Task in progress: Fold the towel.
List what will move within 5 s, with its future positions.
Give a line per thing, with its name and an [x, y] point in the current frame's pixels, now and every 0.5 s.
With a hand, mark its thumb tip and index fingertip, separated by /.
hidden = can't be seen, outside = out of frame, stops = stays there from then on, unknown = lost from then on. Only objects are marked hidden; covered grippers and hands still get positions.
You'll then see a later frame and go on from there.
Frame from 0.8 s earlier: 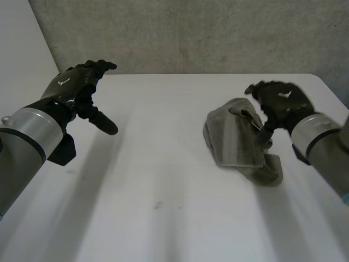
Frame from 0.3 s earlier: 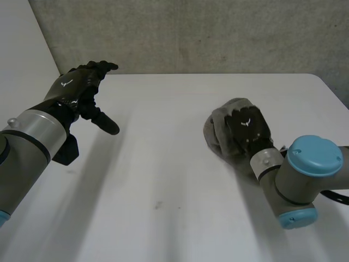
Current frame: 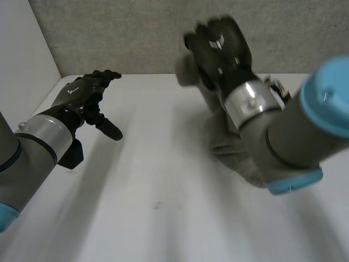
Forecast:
gray towel: [227, 122] [196, 114] [205, 121] [174, 109] [160, 133] [174, 106] [179, 127] [179, 167] [178, 173] [176, 179] [174, 182]
left robot hand: [119, 137]/[120, 76] [125, 143]/[124, 86] [148, 163]/[147, 129] [124, 106]/[126, 86] [116, 104]/[122, 88] [123, 115]/[129, 97] [133, 161]/[141, 140] [142, 208]/[151, 183] [131, 221]/[141, 189] [111, 234]/[124, 190] [102, 240]/[116, 193]
right robot hand: [204, 82]/[190, 55] outside [238, 35]/[233, 21] [252, 69]/[246, 54] [252, 116]/[245, 100] [246, 116]/[237, 98] [262, 154]/[246, 137] [280, 187]/[253, 150] [255, 183]/[228, 139] [207, 177]/[185, 147] [181, 168]/[160, 146]

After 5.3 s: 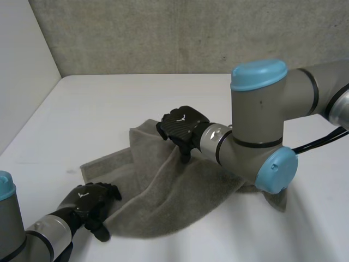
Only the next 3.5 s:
gray towel: [174, 182] [174, 182] [176, 174] [186, 148] [196, 122] [197, 99] [169, 99] [169, 138]
left robot hand: [105, 238]/[119, 198] [109, 243]/[122, 204] [113, 236]/[125, 195] [115, 176]/[124, 145] [117, 116]/[124, 95] [117, 75]/[121, 62] [110, 116]/[115, 101] [108, 166]/[115, 151]
right robot hand: [185, 161]/[163, 137] [176, 178]/[160, 158] [182, 141]/[168, 127] [204, 105]/[192, 88] [227, 68]/[216, 50] [241, 52]/[230, 33] [230, 117]/[217, 100] [240, 174]/[228, 158]

